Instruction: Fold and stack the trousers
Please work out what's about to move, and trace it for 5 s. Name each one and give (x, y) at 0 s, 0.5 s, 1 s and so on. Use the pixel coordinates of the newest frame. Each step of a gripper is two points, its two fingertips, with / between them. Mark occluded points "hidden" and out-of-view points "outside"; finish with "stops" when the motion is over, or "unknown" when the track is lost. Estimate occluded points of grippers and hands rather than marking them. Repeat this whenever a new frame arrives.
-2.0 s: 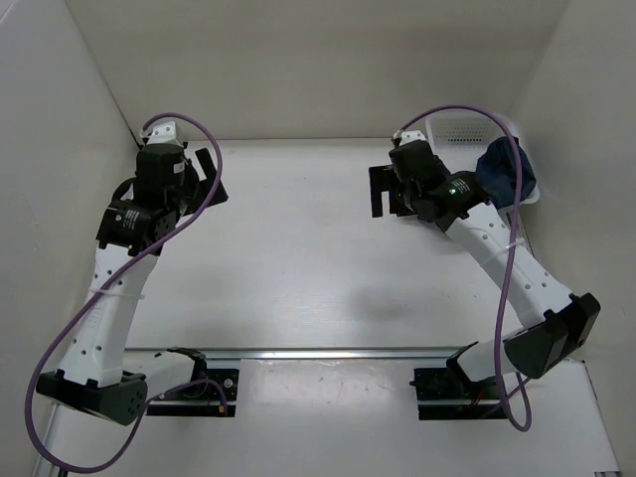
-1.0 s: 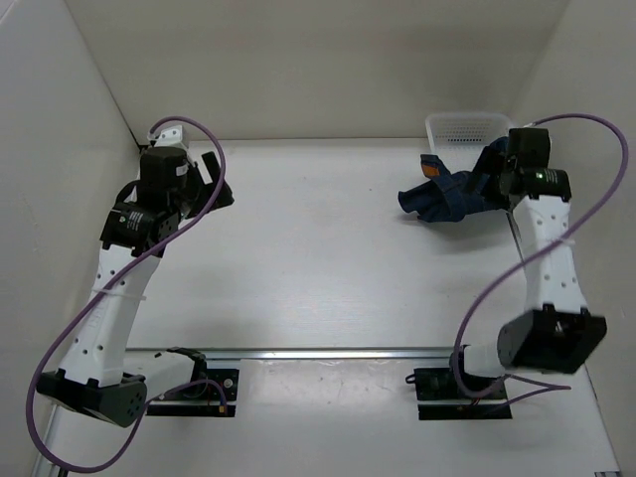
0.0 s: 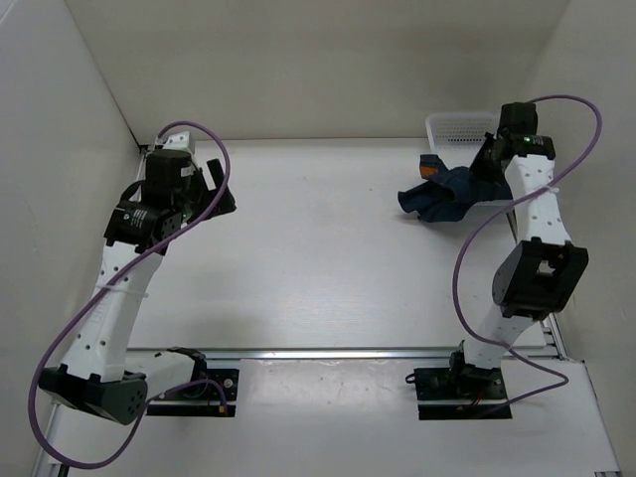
dark blue jeans: (459, 191) (424, 192) (342, 260) (341, 263) (343, 254) (327, 213) (254, 190) (243, 258) (243, 258) (246, 257) (250, 253)
robot's left gripper: (197, 208)/(232, 198) (183, 202)/(217, 187) (155, 203)/(188, 183) (255, 270)/(287, 263) (287, 277)/(307, 277) (250, 225)/(250, 225) (190, 200)/(216, 191) (166, 233)/(190, 217) (207, 268)/(234, 252) (223, 285)/(251, 271) (231, 274)/(258, 259)
robot's right gripper: (473, 177)/(473, 177) (429, 85)/(429, 85) (317, 224)/(347, 217) (420, 216)/(453, 228) (437, 216)/(440, 219) (368, 117)/(368, 117) (346, 114)/(374, 122) (398, 200)/(405, 202) (357, 263)/(370, 264) (321, 243)/(333, 244) (313, 178)/(341, 184)

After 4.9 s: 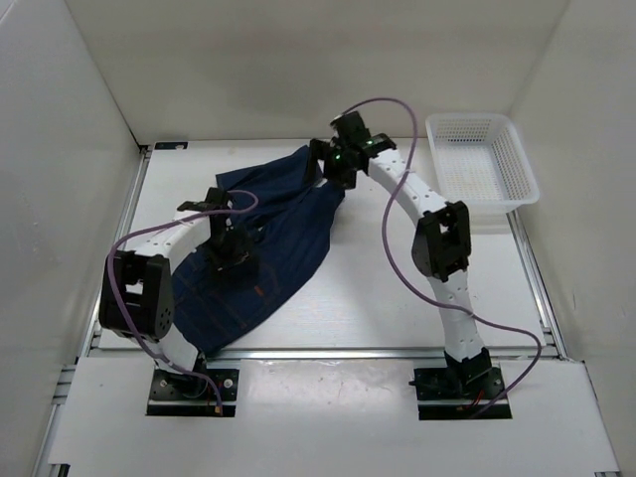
dark blue jeans: (250, 252) (246, 254) (245, 254) (245, 254) (290, 238) (323, 230) (326, 230) (326, 230) (326, 230) (325, 230) (312, 229)
robot's left gripper: (232, 281)/(257, 268) (163, 267)/(183, 242) (144, 289)/(159, 266) (166, 277)/(185, 256) (235, 246)/(235, 246) (219, 228)/(245, 212) (233, 250)/(257, 240) (231, 241)/(231, 241) (236, 248)/(258, 245) (245, 239)/(245, 239) (207, 224)/(229, 217)
robot's right gripper: (306, 183)/(332, 189) (365, 233)/(396, 239) (374, 245)/(406, 250) (377, 234)/(410, 240) (384, 230)/(418, 237) (385, 232)/(419, 239) (384, 235)/(418, 242) (383, 237)/(417, 244) stops

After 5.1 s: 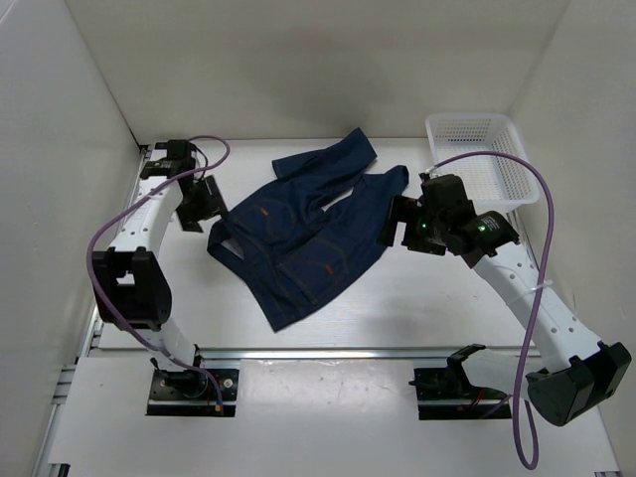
dark blue jeans: (309, 229) (309, 229) (307, 228) (307, 228) (305, 229) (305, 230) (306, 225) (320, 212) (384, 284) stops
robot's left gripper: (205, 230)/(225, 221) (231, 257)/(243, 252) (240, 251)/(240, 251) (215, 252)/(246, 242) (204, 261)/(225, 251) (195, 250)/(219, 234) (196, 215)/(197, 214) (363, 219)/(366, 219) (299, 189)/(299, 189) (271, 262)/(299, 255) (283, 227)/(303, 220)
robot's right gripper: (379, 238)/(412, 244) (377, 244)/(410, 250) (376, 245)/(408, 251) (376, 245)/(408, 251) (376, 246)/(408, 250) (373, 275)/(406, 276) (375, 259)/(410, 261) (424, 224)/(461, 237) (437, 255)/(449, 259) (363, 328)/(396, 325) (354, 344)/(387, 337)

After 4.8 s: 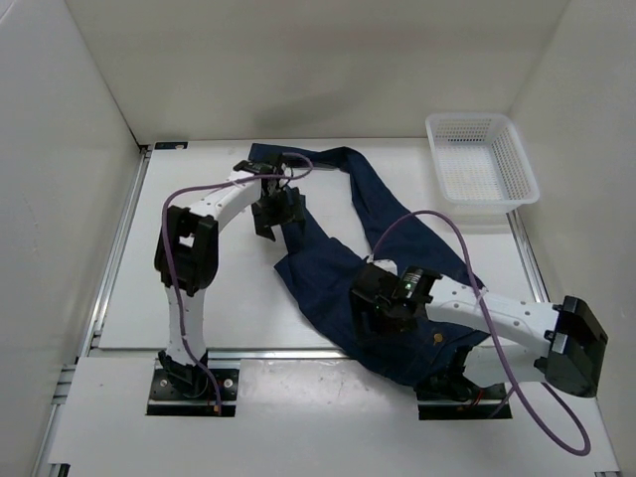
dark blue jeans: (385, 285) (387, 281) (389, 265) (389, 256) (388, 260) (388, 260) (387, 256) (385, 249) (385, 242) (389, 245) (391, 247)
robot's left gripper: (276, 240)/(303, 232) (289, 226)/(289, 226) (214, 172)/(214, 172) (271, 216)/(299, 207) (290, 218)/(290, 218) (229, 192)/(229, 192) (275, 225)/(302, 219) (281, 212)/(281, 212) (223, 177)/(235, 171) (275, 219)/(296, 213) (295, 211)/(295, 211)
robot's right gripper: (359, 334)/(393, 330) (366, 338)/(374, 336) (394, 282)/(394, 282) (390, 263)/(423, 269) (393, 288)/(425, 298) (391, 294)/(423, 304) (382, 314)/(415, 324) (393, 316)/(395, 316) (393, 295)/(393, 295) (402, 299)/(402, 299) (404, 299)/(404, 299)

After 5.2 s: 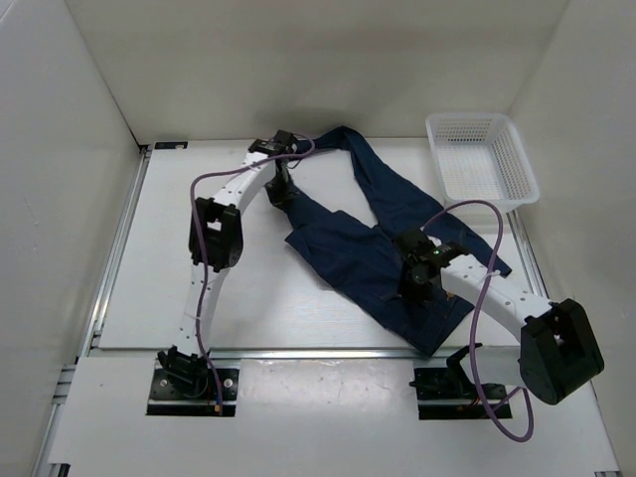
dark blue jeans: (392, 248) (370, 249) (360, 249) (359, 249) (356, 250) (353, 250) (349, 251) (338, 249) (319, 244) stops
robot's left gripper: (286, 211)/(286, 211) (188, 220)/(215, 202) (231, 200)/(246, 194) (304, 231)/(304, 231) (256, 239)/(256, 239) (254, 231)/(286, 224) (281, 238)/(282, 238) (234, 236)/(234, 236) (215, 268)/(246, 258) (209, 250)/(234, 240) (204, 269)/(234, 256)
robot's right gripper: (405, 300)/(405, 300) (406, 279)/(416, 281) (435, 259)/(437, 260) (402, 280)/(430, 296) (396, 289)/(419, 307) (397, 279)/(418, 295) (412, 285)/(433, 304) (408, 296)/(414, 302) (401, 241)/(410, 248) (407, 282)/(423, 293) (386, 308)/(407, 330)

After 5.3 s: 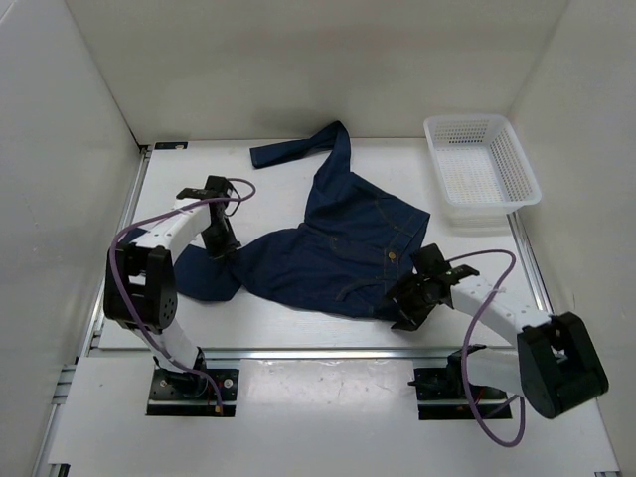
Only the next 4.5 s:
dark blue jeans: (319, 243) (322, 218) (335, 233) (346, 247) (346, 247) (346, 247) (346, 248) (331, 217) (342, 240) (348, 261)
robot's left gripper: (231, 265)/(231, 265) (235, 230)/(236, 230) (232, 250)/(259, 240) (206, 231)/(223, 223) (213, 237)/(230, 231) (216, 229)/(234, 222) (222, 238)/(222, 238) (183, 167)/(183, 167) (147, 270)/(160, 256) (137, 237)/(137, 237)
robot's right gripper: (378, 308)/(391, 324) (399, 273)/(399, 273) (445, 283)/(445, 283) (452, 288)/(452, 288) (450, 288)/(450, 288) (447, 287)/(447, 287) (447, 287)/(447, 287) (479, 227)/(479, 227) (470, 281)/(484, 301) (480, 258)/(481, 259)

